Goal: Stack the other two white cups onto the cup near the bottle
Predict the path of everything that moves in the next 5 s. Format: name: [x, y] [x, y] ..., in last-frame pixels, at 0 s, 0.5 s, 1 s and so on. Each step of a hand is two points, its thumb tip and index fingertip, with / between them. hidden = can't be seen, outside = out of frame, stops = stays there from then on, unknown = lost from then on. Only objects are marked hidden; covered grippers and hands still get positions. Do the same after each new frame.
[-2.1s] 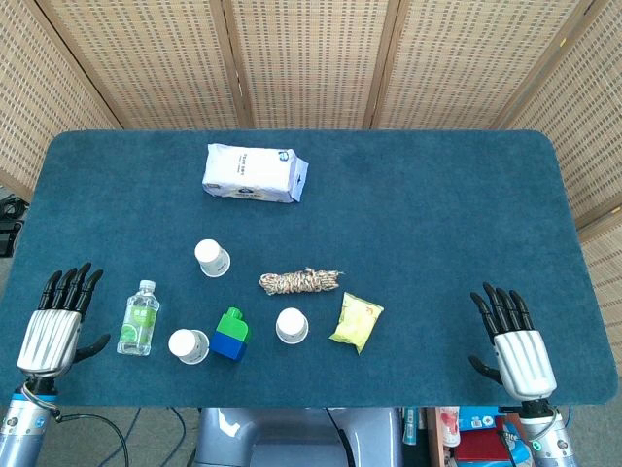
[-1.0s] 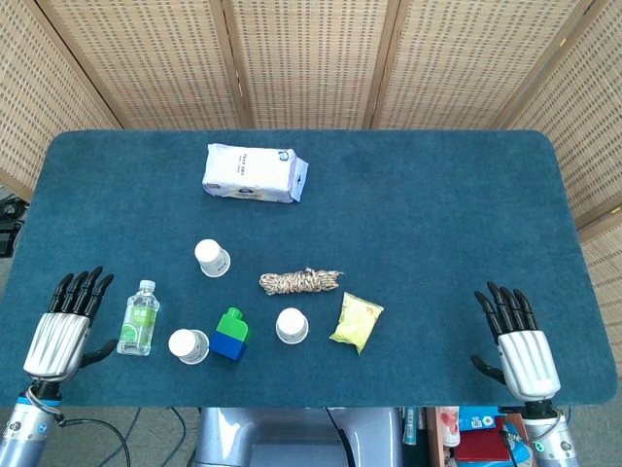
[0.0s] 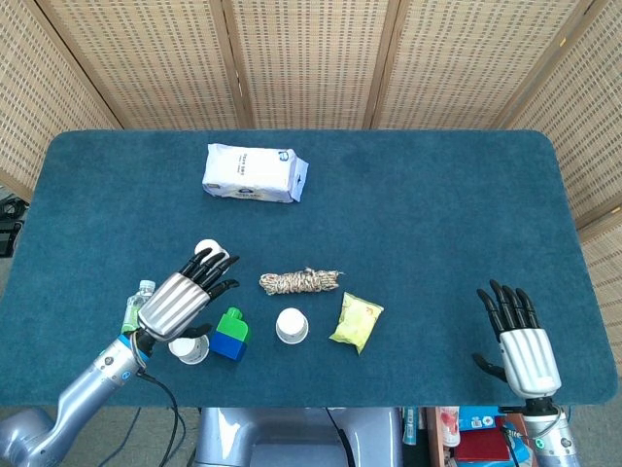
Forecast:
white paper cup: [292, 326] [292, 326] [292, 326] [292, 326] [292, 324] [290, 312] [253, 302] [197, 321] [168, 338] [170, 341] [176, 343]
left robot hand: [211, 327]/[239, 283] [246, 330]/[273, 289] [265, 333]/[295, 292] [275, 334]/[306, 295] [279, 332]/[308, 296] [274, 323]/[303, 285] [230, 316]/[262, 274] [176, 335]/[204, 296] [149, 351]/[173, 312] [152, 352]/[176, 313] [155, 348]/[183, 304]
right robot hand: [473, 355]/[478, 290] [476, 353]/[483, 288] [478, 352]/[486, 286] [481, 351]/[490, 285] [483, 349]/[494, 283] [483, 349]/[495, 283] [480, 351]/[490, 285] [477, 353]/[485, 288] stops

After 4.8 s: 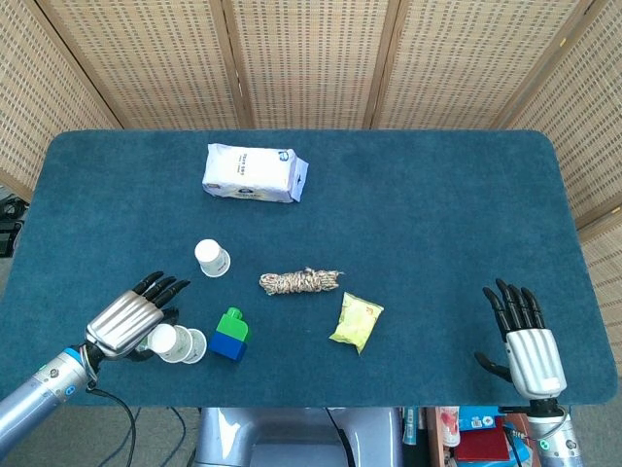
white paper cup: [171, 342] [187, 344] stops
white paper cup: [212, 258] [212, 258] [212, 258] [212, 258] [212, 258] [211, 260] [216, 257] [199, 285] [175, 332] [165, 340] [172, 340]
left robot hand: [153, 353]/[177, 315] [160, 337]/[195, 283] [170, 288]/[193, 236] [188, 268]/[206, 222] [195, 269]/[211, 228] [195, 270]/[208, 239] [198, 270]/[211, 236] [177, 297]/[191, 262] [150, 341]/[170, 306] [142, 348]/[160, 315] [149, 348]/[169, 316]

